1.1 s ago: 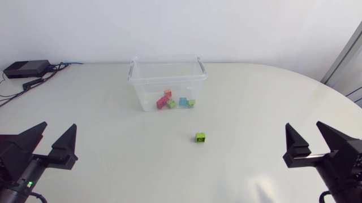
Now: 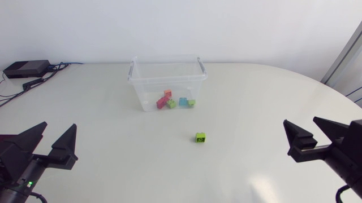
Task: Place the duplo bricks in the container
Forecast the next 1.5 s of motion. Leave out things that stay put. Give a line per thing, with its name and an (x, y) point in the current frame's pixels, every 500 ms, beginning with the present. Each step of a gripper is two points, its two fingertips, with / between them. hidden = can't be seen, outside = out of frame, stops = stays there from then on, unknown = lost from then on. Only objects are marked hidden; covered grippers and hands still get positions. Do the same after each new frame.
robot's right gripper: (279, 124)/(310, 121) (248, 123)/(274, 123) (219, 132)/(245, 130) (198, 144)/(221, 140)

